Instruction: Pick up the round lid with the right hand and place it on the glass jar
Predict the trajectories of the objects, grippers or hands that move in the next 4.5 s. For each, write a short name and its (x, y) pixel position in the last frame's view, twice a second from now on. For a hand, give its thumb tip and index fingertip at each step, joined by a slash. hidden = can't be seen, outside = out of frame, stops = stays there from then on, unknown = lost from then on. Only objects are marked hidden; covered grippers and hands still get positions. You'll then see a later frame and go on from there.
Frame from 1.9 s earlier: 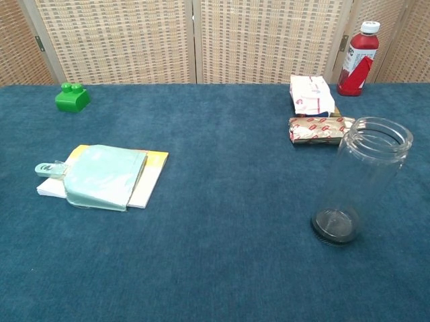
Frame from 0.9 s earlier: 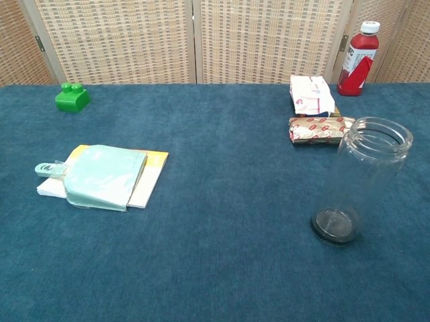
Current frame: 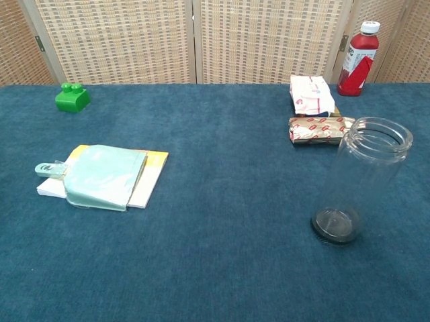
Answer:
round metal lid: hidden (423, 103) (394, 108) (385, 115) (384, 123) (379, 137) (377, 143) stops
right robot hand: outside (421, 95)/(426, 86) (390, 98)/(395, 89) (381, 106)/(386, 97) (380, 115)/(385, 105) (387, 123)/(373, 114) (395, 120)/(359, 102) outside outside outside

